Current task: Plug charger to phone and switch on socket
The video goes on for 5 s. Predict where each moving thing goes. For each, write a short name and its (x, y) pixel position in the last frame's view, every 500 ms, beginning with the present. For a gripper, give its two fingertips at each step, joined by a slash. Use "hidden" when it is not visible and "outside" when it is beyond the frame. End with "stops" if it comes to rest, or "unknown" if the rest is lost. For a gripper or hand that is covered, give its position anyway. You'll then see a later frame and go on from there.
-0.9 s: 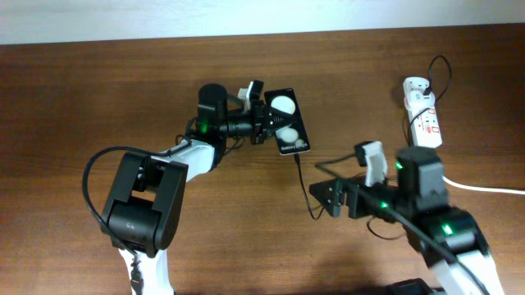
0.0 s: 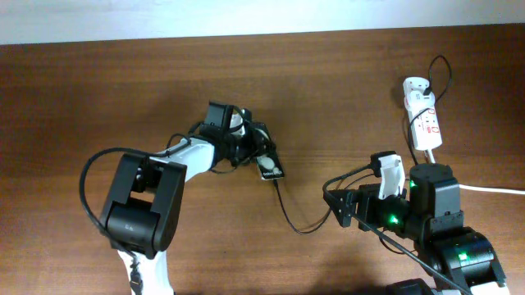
robot's left gripper: (268, 152)/(274, 148) (244, 162)/(267, 143) (211, 144)/(238, 126) (217, 130)/(253, 130) (214, 130)/(251, 129) stops
robot's right gripper: (326, 194)/(358, 189) (326, 194)/(358, 189) (336, 163)/(374, 163) (447, 90)/(468, 103) (437, 105)/(437, 105) (431, 108)/(431, 108) (427, 112)/(427, 112) (445, 111)/(445, 111) (430, 108)/(430, 108) (427, 112)/(427, 112) (480, 87)/(480, 87)

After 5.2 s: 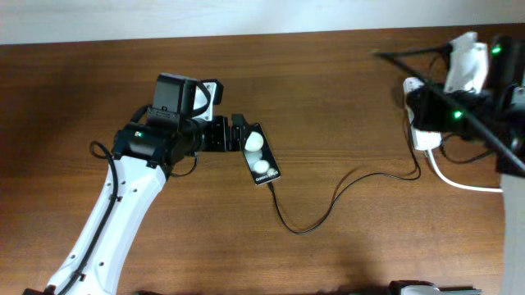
robot's left gripper: (211, 131)/(249, 130) (211, 132)/(248, 131) (210, 132)/(247, 131) (106, 174)/(157, 165) (125, 182)/(170, 176) (141, 182)/(181, 181) (146, 189)/(185, 186) stops
robot's right gripper: (408, 98)/(413, 98) (364, 113)/(410, 111) (363, 112)/(409, 111) (363, 113)/(408, 111) (363, 113)/(408, 111) (363, 113)/(408, 111) (363, 113)/(408, 111) (373, 99)/(421, 95) (354, 180)/(395, 169) (350, 184)/(389, 172) (349, 185)/(389, 173)

